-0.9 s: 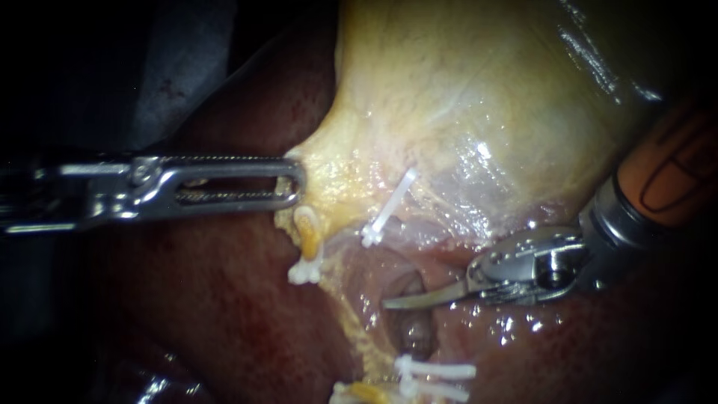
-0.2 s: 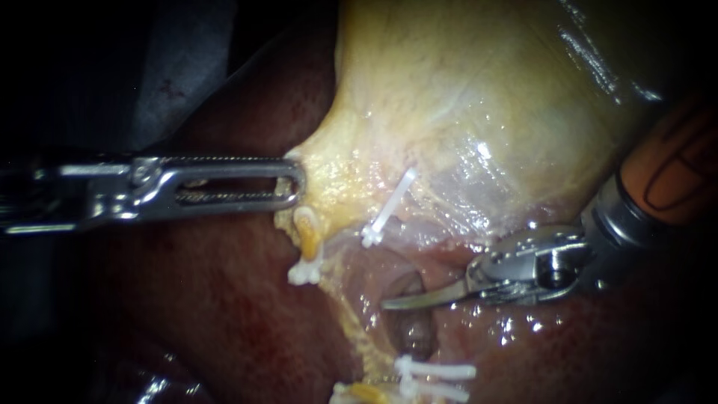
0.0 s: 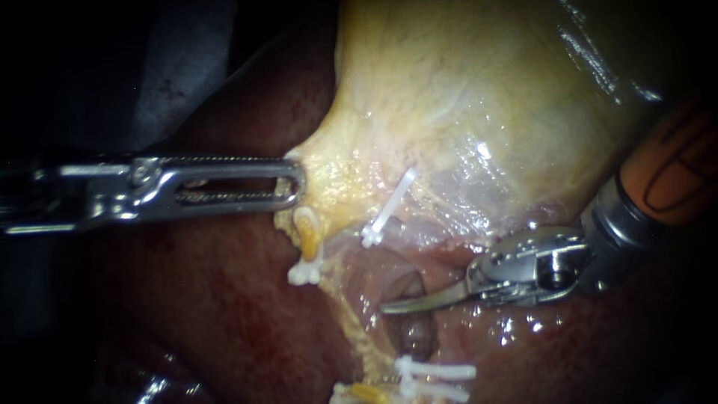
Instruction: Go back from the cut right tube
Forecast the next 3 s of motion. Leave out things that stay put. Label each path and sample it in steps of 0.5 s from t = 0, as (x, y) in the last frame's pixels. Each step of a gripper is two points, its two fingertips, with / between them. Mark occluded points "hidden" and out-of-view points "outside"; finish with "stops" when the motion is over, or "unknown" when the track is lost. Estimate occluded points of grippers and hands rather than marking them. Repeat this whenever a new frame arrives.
left gripper: (301, 177)/(303, 185) (301, 177)/(303, 185) (301, 177)/(303, 185) (301, 179)/(304, 187) (302, 180)/(305, 189) (317, 191)/(319, 202) (363, 230)/(366, 240)
right gripper: (380, 306)/(383, 312) (381, 302)/(390, 332) (383, 297)/(395, 338) (448, 239)/(465, 289) (500, 192)/(522, 249) stops

